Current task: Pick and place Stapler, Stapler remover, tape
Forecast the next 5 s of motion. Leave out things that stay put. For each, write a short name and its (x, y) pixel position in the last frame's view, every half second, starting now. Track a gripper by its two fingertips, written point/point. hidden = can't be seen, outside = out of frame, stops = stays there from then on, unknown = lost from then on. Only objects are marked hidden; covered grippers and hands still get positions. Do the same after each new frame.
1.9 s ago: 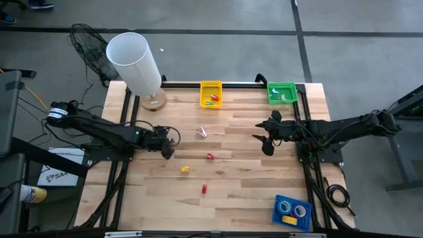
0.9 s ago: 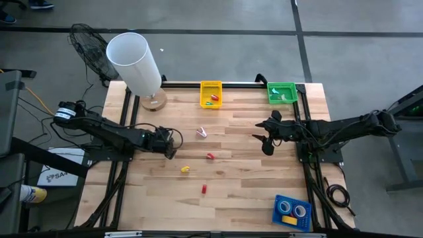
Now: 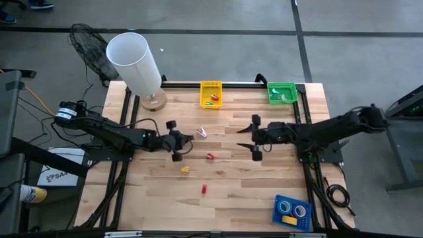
robot's left gripper: (189, 136)/(189, 139) (193, 130)/(193, 133) (193, 130)/(193, 133) (192, 130)/(192, 133) (192, 130)/(192, 133) (192, 130)/(193, 133) (192, 130)/(193, 133) (194, 131)/(194, 134) (194, 130)/(195, 135) (193, 129)/(193, 137) (191, 127)/(193, 135)
robot's right gripper: (237, 144)/(237, 134) (220, 144)/(220, 134) (198, 140)/(198, 130) (196, 139)/(195, 129) (196, 140)/(195, 131) (195, 138)/(194, 129) (195, 137)/(194, 132) (195, 137)/(194, 132) (195, 137)/(195, 133) (204, 129)/(204, 125) (243, 99)/(245, 96)

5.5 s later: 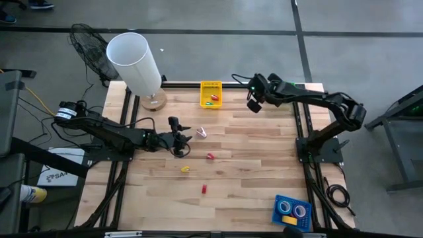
robot's left gripper: (191, 127)/(192, 136) (183, 120)/(185, 128) (179, 108)/(183, 115) (187, 111)/(189, 119) (187, 112)/(189, 120) (186, 113)/(188, 121) (186, 113)/(188, 121) (185, 113)/(188, 121) (185, 114)/(187, 122) (189, 120)/(190, 128) (189, 120)/(190, 128)
robot's right gripper: (258, 92)/(260, 90) (254, 93)/(256, 91) (266, 92)/(268, 89) (275, 84)/(278, 82) (279, 89)/(282, 88) (278, 87)/(283, 85) (278, 85)/(283, 84) (276, 86)/(285, 84) (274, 88)/(282, 87) (254, 92)/(261, 88) (241, 104)/(246, 97)

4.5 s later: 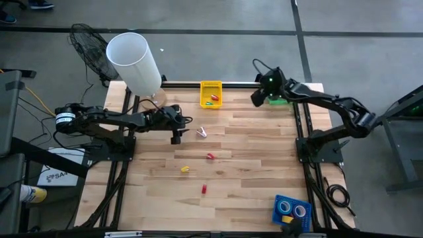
robot's right gripper: (254, 92)/(261, 88) (241, 104)/(246, 97) (228, 123)/(232, 115) (216, 133)/(220, 126) (211, 138)/(215, 131) (206, 141)/(209, 134) (204, 140)/(209, 133) (205, 139)/(209, 132) (204, 140)/(208, 134) (199, 138)/(204, 132) (197, 135)/(202, 129)

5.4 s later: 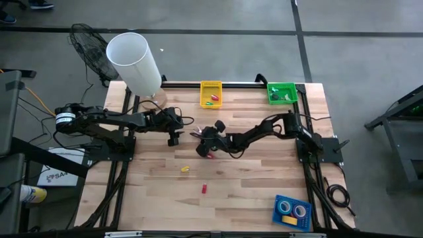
pale pink staple remover: (198, 132) (198, 132) (218, 116) hidden hidden hidden hidden (284, 93) hidden hidden hidden
robot's right gripper: (198, 135)/(202, 130) (200, 134)/(201, 131) (220, 120)/(222, 117) (257, 100)/(260, 98) (275, 93)/(278, 91) (285, 91)/(288, 89) (284, 91)/(289, 89) (283, 91)/(289, 88) (272, 88)/(279, 84) (252, 99)/(258, 94) (232, 121)/(235, 114)

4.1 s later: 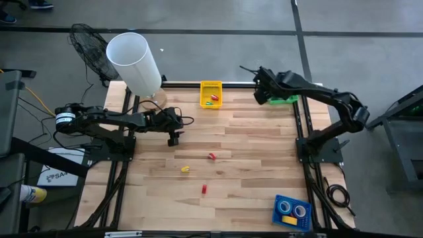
robot's left gripper: (183, 123)/(184, 131) (183, 123)/(184, 131) (183, 123)/(184, 131) (180, 126)/(181, 133) (174, 130)/(177, 137) (174, 132)/(177, 138) (175, 131)/(178, 138) (179, 137)/(180, 143) stops
robot's right gripper: (269, 89)/(276, 85) (248, 103)/(253, 97) (230, 126)/(233, 119) (217, 153)/(219, 145) (215, 160)/(218, 153) (214, 165)/(218, 158) (212, 161)/(215, 155) (214, 161)/(217, 155) (212, 157)/(215, 151) (210, 159)/(212, 152) (210, 156)/(211, 154)

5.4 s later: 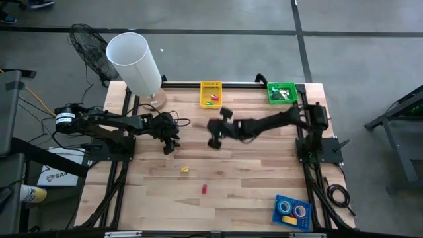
robot's right gripper: (210, 127)/(210, 126) (214, 98)/(214, 96) (214, 96)/(215, 94) (213, 97)/(216, 91) (212, 117)/(211, 109) (212, 156)/(207, 149) (213, 182)/(206, 178) (209, 189)/(202, 185) stops

